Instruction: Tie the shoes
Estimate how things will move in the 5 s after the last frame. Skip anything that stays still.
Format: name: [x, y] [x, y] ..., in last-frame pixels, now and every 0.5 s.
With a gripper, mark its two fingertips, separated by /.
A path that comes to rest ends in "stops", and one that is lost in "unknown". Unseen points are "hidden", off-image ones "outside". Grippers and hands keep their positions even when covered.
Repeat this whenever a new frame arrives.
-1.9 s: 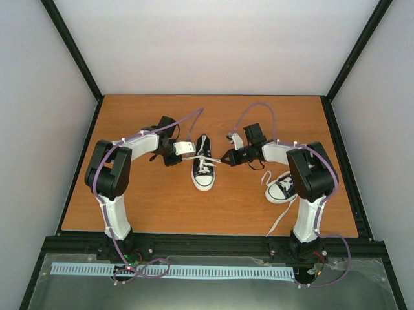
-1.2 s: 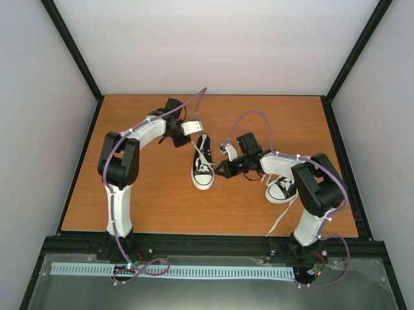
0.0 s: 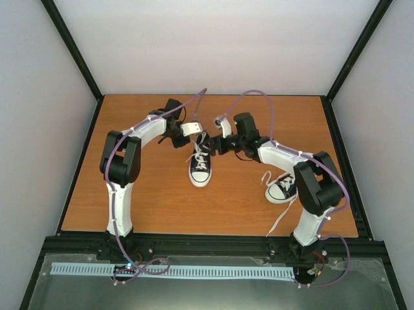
robot's left gripper: [188, 142]/[188, 142] [188, 142]/[188, 142] [185, 141]/[185, 141] [184, 143]/[184, 143] [182, 151]/[182, 151] [178, 158]/[179, 158] [179, 156]/[183, 165] [179, 158]/[181, 166] [187, 155]/[190, 165] [189, 156]/[190, 160] [189, 159]/[190, 159]
robot's right gripper: [199, 147]/[210, 142] [195, 150]/[202, 147] [203, 157]/[203, 157] [206, 161]/[206, 161] [210, 156]/[210, 155] [211, 153]/[212, 153] [211, 152]/[218, 150] [207, 148]/[211, 145] [199, 161]/[203, 157] stops

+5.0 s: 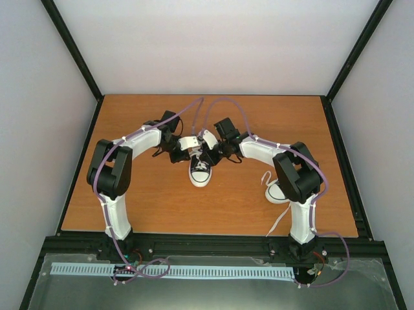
robot's left gripper: [189, 158]/[190, 159] [188, 158]/[188, 158] [182, 166]/[182, 167] [179, 168]/[179, 168] [180, 169]/[180, 169] [183, 151]/[186, 162] [198, 147]/[201, 158] [201, 149]/[203, 156] [202, 151]/[203, 156] stops
robot's right gripper: [200, 159]/[201, 159] [203, 165]/[204, 164] [211, 174]/[211, 173] [214, 177]/[215, 177] [209, 171]/[217, 167] [203, 152]/[211, 150] [204, 151]/[207, 151] [205, 151]/[205, 151] [210, 146]/[211, 146] [213, 147]/[214, 147] [217, 149]/[218, 149]

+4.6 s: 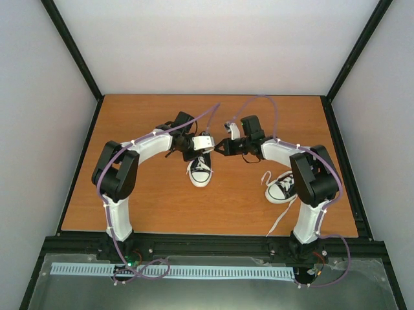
black sneaker with white laces: [289, 187] [289, 187] [289, 187] [289, 187] [289, 187] [289, 187] [288, 187] [280, 181] [246, 154] [243, 153] [243, 153]
robot's left gripper: [201, 152]/[202, 155] [201, 153]/[202, 155] [200, 147]/[203, 157] [190, 129]/[196, 145] [138, 129]/[157, 140] [109, 119]/[134, 117] [124, 123]/[146, 121] [130, 124]/[151, 123] [138, 132]/[157, 133] [155, 137]/[172, 143] [189, 136]/[198, 145]
robot's right gripper: [215, 149]/[215, 149] [218, 150]/[219, 150] [218, 148]/[218, 148] [216, 141]/[221, 141] [233, 140]/[246, 138] [284, 150]/[308, 159] [296, 162]/[309, 170] [277, 161]/[278, 161] [241, 133]/[241, 133] [230, 135]/[246, 136] [245, 141]/[265, 141]

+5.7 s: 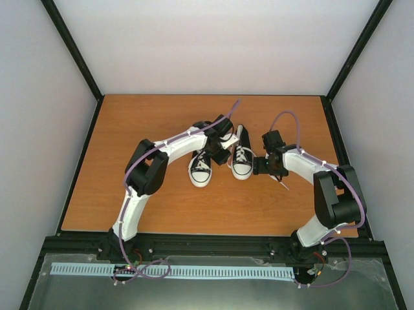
black sneaker with white laces: [243, 153] [243, 153] [243, 153] [235, 157] [233, 159] [234, 161] [235, 162] [241, 159] [242, 153] [241, 159] [243, 159]
robot's left gripper: [220, 157]/[226, 162] [221, 158]/[228, 164] [225, 160]/[226, 161] [228, 147]/[228, 148] [232, 149]/[232, 149] [227, 143]/[227, 143] [223, 145]/[223, 145] [223, 144]/[223, 144] [221, 145]/[222, 145] [224, 150]/[224, 150] [212, 145]/[223, 160]
robot's right gripper: [256, 170]/[277, 170] [258, 171]/[278, 172] [268, 173]/[269, 173] [267, 154]/[268, 154] [258, 163]/[265, 163] [232, 162]/[243, 159] [223, 160]/[232, 157] [235, 154]/[237, 154] [245, 147]/[247, 147] [240, 152]/[241, 152] [238, 151]/[245, 151]

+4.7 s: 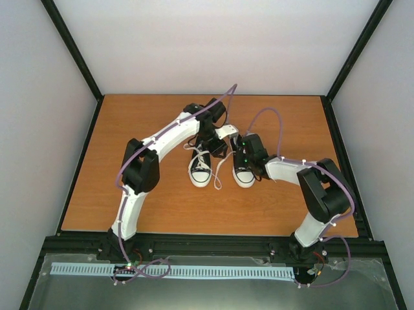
black sneaker with white laces: [243, 160] [243, 158] [243, 156] [243, 156] [243, 156] [242, 157] [237, 163] [236, 167] stops
robot's left gripper: [218, 150]/[224, 157] [205, 169]/[210, 182] [215, 179]/[217, 191] [216, 183]/[217, 184] [216, 158]/[216, 158] [226, 164]/[226, 164] [225, 171]/[225, 172] [224, 177]/[224, 177] [218, 151]/[218, 151] [211, 139]/[211, 140] [212, 158]/[212, 158]
robot's right gripper: [240, 155]/[241, 155] [239, 152]/[255, 152] [261, 164]/[276, 165] [260, 173]/[275, 174] [272, 171]/[273, 171] [252, 167]/[253, 167] [249, 170]/[250, 170] [250, 177]/[251, 177] [270, 161]/[271, 161] [245, 145]/[246, 145] [218, 148]/[219, 148]

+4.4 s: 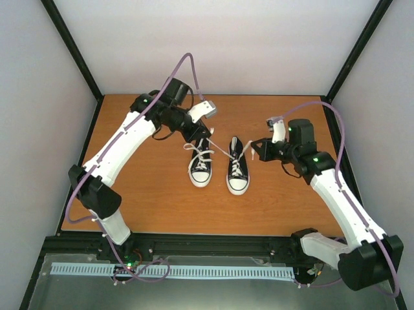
robot's left gripper: [210, 136]/[210, 136] [212, 156]/[212, 156] [215, 162]/[215, 162] [223, 135]/[223, 135] [225, 130]/[225, 130] [221, 127]/[228, 132] [217, 152]/[226, 162] [225, 157]/[226, 158] [227, 157]/[227, 158] [226, 156]/[226, 156] [224, 152]/[224, 152]
robot's right gripper: [252, 144]/[253, 144] [221, 147]/[221, 147] [208, 141]/[221, 142] [227, 150]/[238, 145] [217, 145]/[224, 139] [221, 139]/[222, 139] [232, 142]/[232, 142] [235, 143]/[236, 143] [233, 149]/[234, 149] [239, 146]/[247, 144] [232, 152]/[239, 149]

